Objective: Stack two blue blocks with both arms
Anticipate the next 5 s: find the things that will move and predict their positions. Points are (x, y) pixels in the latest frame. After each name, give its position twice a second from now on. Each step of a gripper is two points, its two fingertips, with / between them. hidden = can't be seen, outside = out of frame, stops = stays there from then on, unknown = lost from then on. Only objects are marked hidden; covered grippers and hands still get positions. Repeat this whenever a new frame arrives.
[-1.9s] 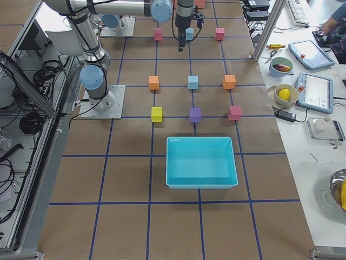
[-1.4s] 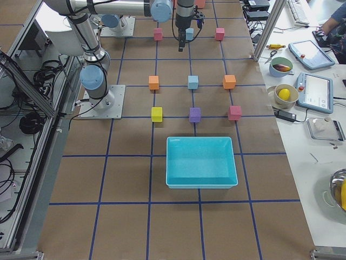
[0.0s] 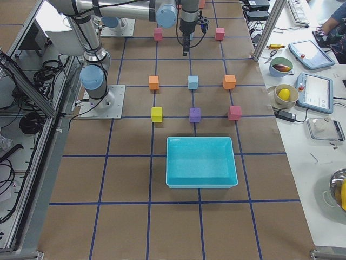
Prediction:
light blue block: (193, 82) (193, 82) (193, 82) (193, 82) (193, 82) (193, 82) (190, 76) (179, 65) (169, 53) (167, 53) (166, 55)
right gripper: (185, 56)/(185, 51) (196, 65)/(196, 60) (201, 77)/(201, 72) (199, 82)/(199, 76) (196, 84)/(195, 79) (195, 84)/(194, 80) (191, 78)/(191, 73) (181, 66)/(180, 62) (170, 55)/(170, 51) stops
left gripper: outside outside outside outside outside outside (187, 10)/(187, 6) (188, 21)/(188, 16) (189, 31)/(189, 27) (189, 34)/(189, 30) (188, 36)/(188, 31)

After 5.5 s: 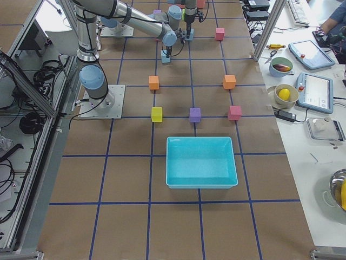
light blue block: (189, 34) (185, 36) (182, 39) (177, 41) (171, 45) (167, 47) stops
right gripper: (168, 57)/(168, 53) (174, 58)/(174, 53) (180, 59)/(180, 54) (185, 59)/(185, 54) (184, 57)/(184, 52) (184, 55)/(184, 51) (183, 54)/(183, 49) (182, 53)/(182, 48) stops
left gripper: (188, 37)/(188, 32) (184, 40)/(184, 35) (181, 42)/(181, 37) (176, 44)/(176, 40) (169, 48)/(169, 44) (166, 50)/(166, 45) (167, 48)/(167, 43) (168, 46)/(168, 41) (169, 44)/(169, 40) outside outside

